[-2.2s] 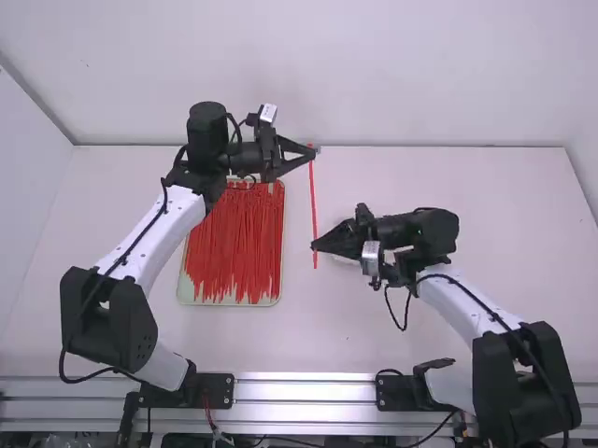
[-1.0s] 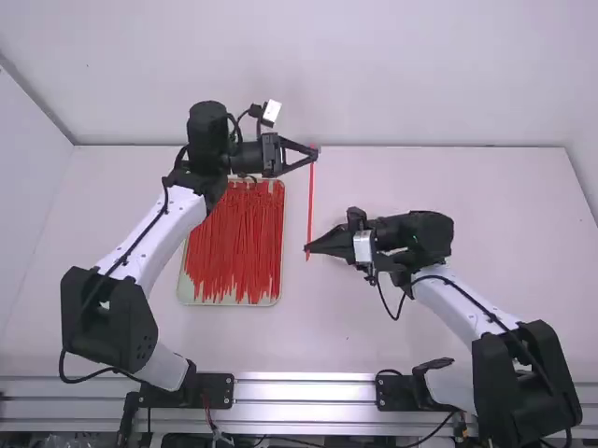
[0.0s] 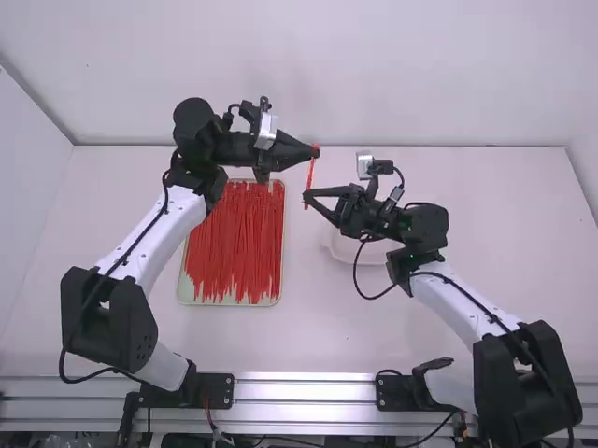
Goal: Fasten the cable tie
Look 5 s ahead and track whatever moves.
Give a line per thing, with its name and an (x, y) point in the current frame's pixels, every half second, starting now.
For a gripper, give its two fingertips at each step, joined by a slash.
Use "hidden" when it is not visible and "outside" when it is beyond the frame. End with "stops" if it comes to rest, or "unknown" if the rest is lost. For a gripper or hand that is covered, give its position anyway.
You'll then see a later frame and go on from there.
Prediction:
red cable tie: (309, 181) (301, 181) (295, 181) (294, 182) (295, 181) (295, 180) (295, 180) (296, 181) stops
robot's left gripper: (318, 152)/(318, 152) (304, 151)/(304, 151) (298, 156)/(298, 156) (303, 159)/(303, 159) (304, 157)/(304, 157) (304, 156)/(304, 156) (304, 157)/(304, 157) (307, 158)/(307, 158) (308, 158)/(308, 158) (307, 160)/(307, 160) (307, 163)/(307, 163)
robot's right gripper: (306, 195)/(306, 195) (301, 195)/(301, 195) (293, 197)/(293, 197) (291, 195)/(291, 195) (291, 195)/(291, 195) (292, 194)/(292, 194) (292, 193)/(292, 193) (292, 193)/(292, 193) (292, 193)/(292, 193) (294, 192)/(294, 192) (298, 189)/(298, 189)

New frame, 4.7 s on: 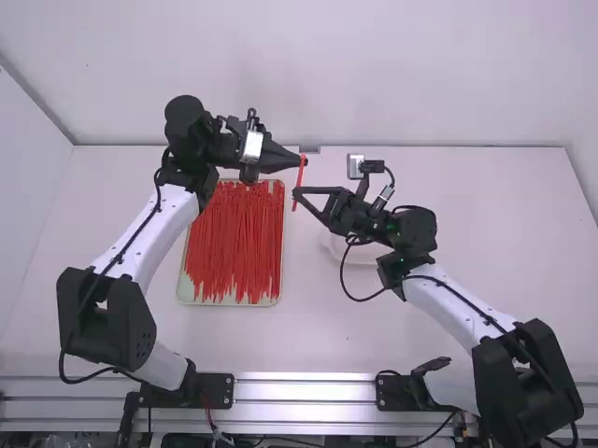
red cable tie: (298, 183) (301, 183) (303, 182) (308, 180) (312, 179) (313, 182) (315, 186) (318, 192) (321, 198) (333, 198) (333, 196)
robot's left gripper: (307, 162)/(307, 162) (309, 165)/(309, 165) (312, 168)/(312, 168) (315, 169)/(315, 169) (320, 173)/(320, 173) (315, 175)/(315, 175) (325, 186)/(325, 186) (326, 190)/(326, 190) (326, 195)/(326, 195) (323, 222)/(323, 222) (322, 227)/(322, 227)
robot's right gripper: (296, 191)/(296, 191) (298, 187)/(298, 187) (304, 183)/(304, 183) (305, 181)/(305, 181) (315, 176)/(315, 176) (323, 171)/(322, 168) (325, 168)/(324, 165) (325, 167)/(325, 167) (329, 169)/(329, 169) (354, 161)/(354, 161) (359, 160)/(359, 160)

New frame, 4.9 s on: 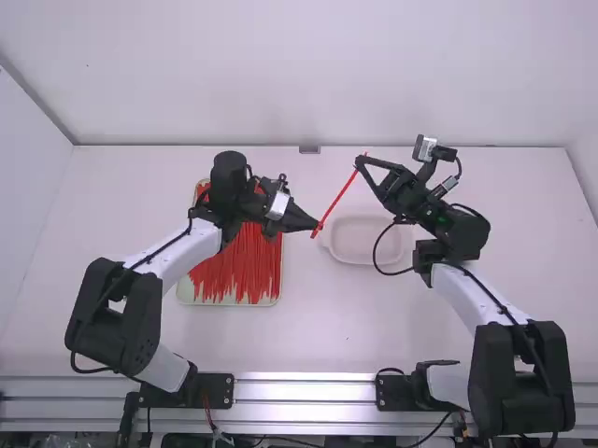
red cable tie: (336, 198) (321, 188) (313, 174) (310, 168) (311, 169) (313, 168) (320, 167) (332, 168) (345, 178) (356, 194) (365, 206)
robot's left gripper: (322, 227)/(322, 227) (315, 218)/(315, 218) (304, 205)/(304, 205) (304, 201)/(304, 201) (307, 202)/(307, 202) (307, 202)/(307, 202) (310, 171)/(303, 218) (294, 164)/(292, 190) (290, 185)/(296, 196) (283, 201)/(295, 210) (282, 211)/(294, 218)
robot's right gripper: (359, 159)/(359, 159) (367, 162)/(364, 156) (336, 180)/(332, 172) (312, 185)/(311, 178) (303, 186)/(302, 182) (303, 184)/(303, 184) (306, 187)/(306, 187) (322, 185)/(322, 185) (334, 193)/(334, 193) (348, 208)/(348, 208) (359, 221)/(359, 221)

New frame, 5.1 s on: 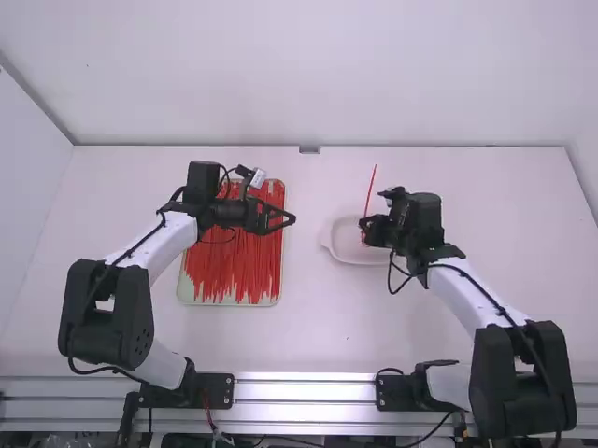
red cable tie: (367, 208) (368, 215) (366, 222) (362, 231) stops
robot's left gripper: (282, 212)/(294, 219) (282, 212)/(294, 219) (282, 212)/(294, 219) (282, 212)/(294, 220) (281, 212)/(294, 219) (278, 210)/(294, 218) (237, 206)/(264, 212) (220, 211)/(253, 217) (217, 206)/(248, 212) (199, 208)/(224, 213) (187, 233)/(199, 234)
robot's right gripper: (360, 222)/(360, 222) (363, 227)/(363, 227) (363, 230)/(363, 230) (351, 225)/(381, 233) (354, 220)/(384, 227) (360, 224)/(395, 229) (356, 232)/(396, 234) (355, 238)/(395, 240) (364, 231)/(400, 232) (411, 234)/(438, 235) (416, 265)/(427, 265)

